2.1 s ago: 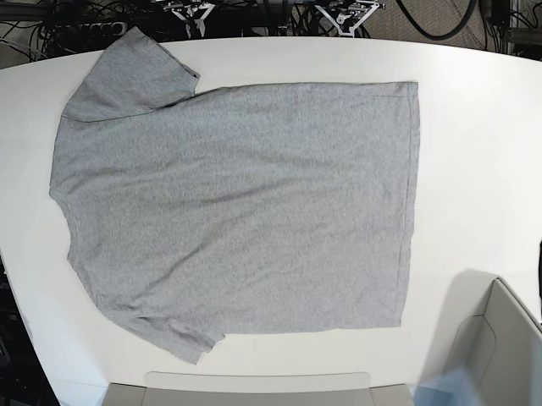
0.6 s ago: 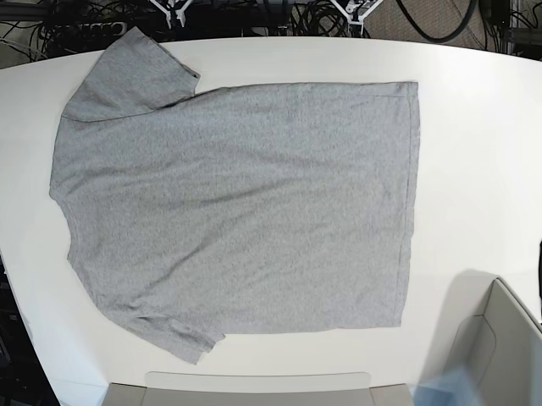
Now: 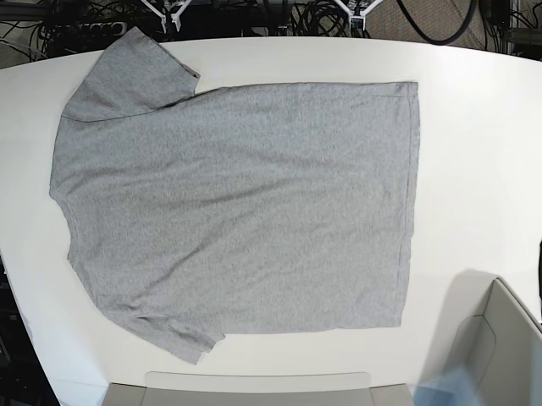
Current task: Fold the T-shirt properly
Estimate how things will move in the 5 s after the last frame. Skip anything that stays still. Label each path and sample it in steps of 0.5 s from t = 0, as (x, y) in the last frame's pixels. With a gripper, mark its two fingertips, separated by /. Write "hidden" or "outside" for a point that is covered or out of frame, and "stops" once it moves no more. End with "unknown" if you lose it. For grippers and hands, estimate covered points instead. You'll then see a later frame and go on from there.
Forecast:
robot's left gripper: (347, 1)/(347, 1) (373, 16)/(373, 16) (389, 22)/(388, 22) (392, 19)/(391, 19) (397, 15)/(397, 15) (402, 10)/(402, 10) (425, 9)/(425, 9) (466, 21)/(466, 21) (483, 48)/(483, 48) (473, 94)/(472, 94) (463, 96)/(463, 96)
robot's right gripper: (177, 5)/(177, 5) (177, 3)/(177, 3) (177, 2)/(177, 2) (176, 1)/(176, 1) outside outside outside outside (100, 77)/(100, 77) (109, 116)/(109, 116) (102, 122)/(102, 122)

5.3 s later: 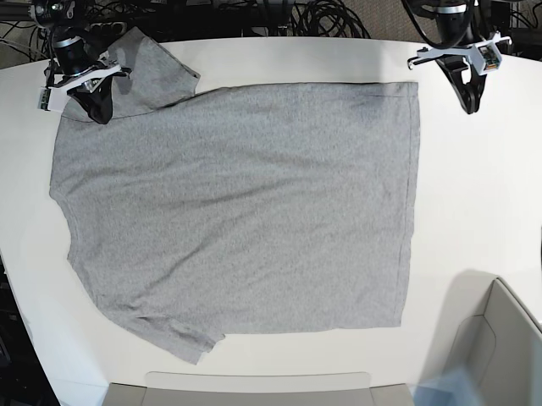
robot's left gripper: (458, 99)/(454, 99) (450, 104)/(442, 105) (443, 100)/(433, 100) (428, 99)/(419, 99) (428, 98)/(419, 98) (412, 92)/(402, 92) (407, 107)/(395, 109) (412, 94)/(401, 96) (411, 92)/(402, 96) (403, 93)/(393, 96) (402, 95)/(401, 96)
robot's right gripper: (100, 121)/(100, 121) (103, 121)/(95, 119) (77, 114)/(70, 112) (70, 71)/(65, 68) (90, 72)/(85, 68) (105, 74)/(101, 71) (112, 74)/(107, 71) (111, 74)/(107, 71) (111, 74)/(106, 71) (114, 74)/(110, 72) (116, 77)/(116, 76)

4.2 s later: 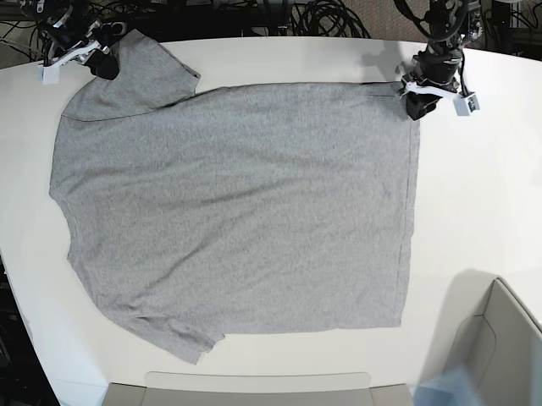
grey T-shirt: (232, 202) (233, 202) (234, 201) (237, 202) (239, 210) (240, 223) (241, 236) (241, 241) stops
robot's left gripper: (411, 96)/(402, 99) (401, 93)/(398, 94) (420, 101)/(419, 102) (434, 101)/(434, 101) (436, 119)/(435, 119) (431, 164)/(430, 165) (436, 187)/(436, 187) (428, 223)/(428, 223) (425, 242)/(425, 243) (428, 231)/(420, 234) (402, 206)/(394, 208)
robot's right gripper: (111, 73)/(106, 70) (119, 74)/(118, 73) (99, 79)/(98, 79) (73, 98)/(72, 97) (69, 123)/(68, 123) (80, 162)/(79, 162) (89, 195)/(89, 195) (87, 218)/(86, 218) (99, 233)/(99, 233) (104, 241)/(90, 239) (85, 219)/(70, 217)

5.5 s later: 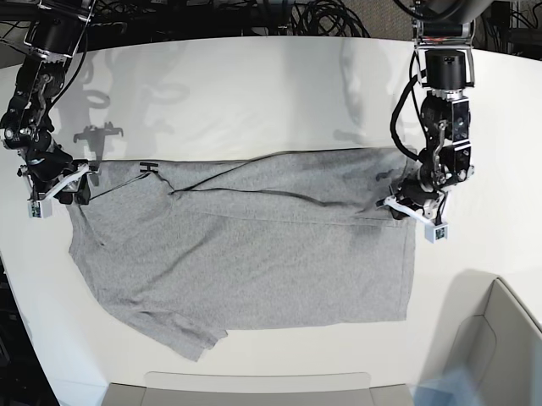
grey T-shirt: (242, 244) (241, 245) (240, 247) (240, 247) (240, 247) (240, 247) (240, 247) (241, 243) (249, 218) (279, 184) (289, 170)
robot's left gripper: (395, 208)/(387, 210) (391, 218)/(390, 218) (407, 247)/(406, 247) (410, 242)/(398, 245) (424, 221)/(413, 224) (425, 187)/(416, 194) (402, 186)/(393, 190) (395, 183)/(393, 183) (418, 157)/(417, 158) (451, 102)/(450, 102) (466, 88)/(465, 88)
robot's right gripper: (83, 202)/(69, 200) (84, 202)/(69, 201) (83, 202)/(69, 201) (51, 197)/(38, 193) (56, 163)/(46, 156) (61, 180)/(52, 173) (62, 186)/(52, 179) (71, 183)/(69, 182) (62, 154)/(60, 153) (97, 119)/(94, 119) (103, 95)/(101, 95)

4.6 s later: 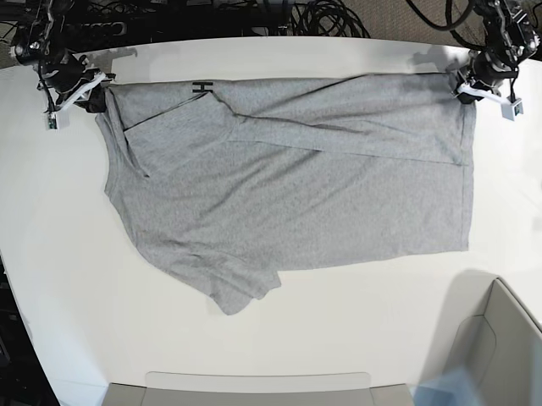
grey T-shirt: (285, 177) (290, 168) (292, 162) (292, 162) (292, 162) (296, 157) (301, 152) stops
robot's left gripper: (457, 98)/(456, 98) (467, 91)/(465, 91) (487, 99)/(479, 102) (506, 141)/(500, 143) (493, 147)/(487, 149) (493, 147)/(488, 149) (493, 154)/(488, 157) (493, 154)/(488, 156) (486, 165)/(482, 168) (461, 234)/(452, 238) (468, 224)/(459, 228)
robot's right gripper: (99, 112)/(97, 112) (103, 94)/(101, 94) (94, 98)/(80, 98) (80, 177)/(64, 179) (138, 226)/(124, 228) (170, 157)/(156, 165) (145, 234)/(129, 238) (179, 245)/(165, 249) (213, 240)/(199, 245) (209, 236)/(200, 239) (207, 233)/(199, 236)

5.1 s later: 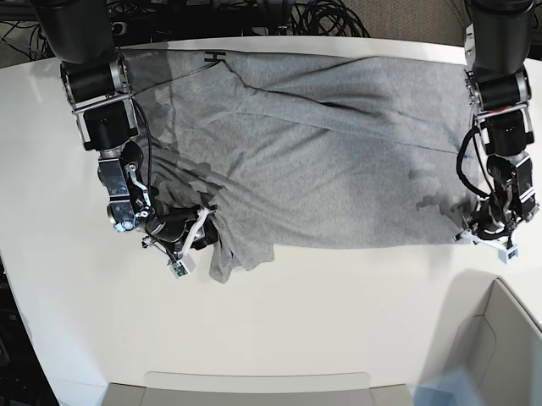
robot's left gripper: (467, 224)/(458, 229) (459, 222)/(450, 227) (446, 225)/(445, 226) (451, 224)/(449, 224) (456, 237)/(454, 237) (456, 241)/(454, 241) (454, 235)/(452, 235) (452, 237)/(451, 237) (452, 239)/(451, 239) (451, 235)/(449, 236) (449, 233)/(447, 234)
robot's right gripper: (208, 234)/(199, 237) (208, 233)/(199, 237) (209, 233)/(200, 237) (204, 235)/(203, 236) (184, 239)/(183, 239) (174, 251)/(174, 252) (174, 247)/(174, 247) (172, 242)/(171, 243) stops

